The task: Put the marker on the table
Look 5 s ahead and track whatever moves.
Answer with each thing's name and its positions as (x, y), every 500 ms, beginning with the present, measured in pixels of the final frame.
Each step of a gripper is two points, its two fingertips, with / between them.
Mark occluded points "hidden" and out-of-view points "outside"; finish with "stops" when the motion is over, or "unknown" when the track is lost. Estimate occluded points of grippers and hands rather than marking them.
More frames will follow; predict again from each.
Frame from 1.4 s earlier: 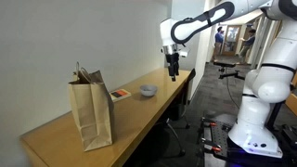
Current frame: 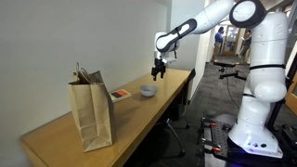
green marker: (148, 91) (148, 91) (148, 91) (148, 91) (147, 91) (147, 90) (146, 87) (149, 81) (158, 81) (164, 86) (164, 90)
gripper: (161, 78)/(155, 80) (156, 82)/(149, 84) (153, 86)/(147, 88) (151, 89)/(144, 91) (151, 92)/(146, 93) (148, 94)/(146, 95) (146, 86)/(144, 87) (148, 82)/(146, 83) (158, 83)/(156, 83) (165, 87)/(163, 87) (165, 90)/(162, 90)

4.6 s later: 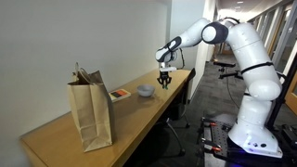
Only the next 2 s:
green marker: (166, 87) (164, 91) (161, 95) stops
gripper: (166, 89)/(163, 89) (165, 90)/(162, 90) (166, 87)/(158, 87) (164, 77)/(155, 78) (165, 75)/(156, 77)

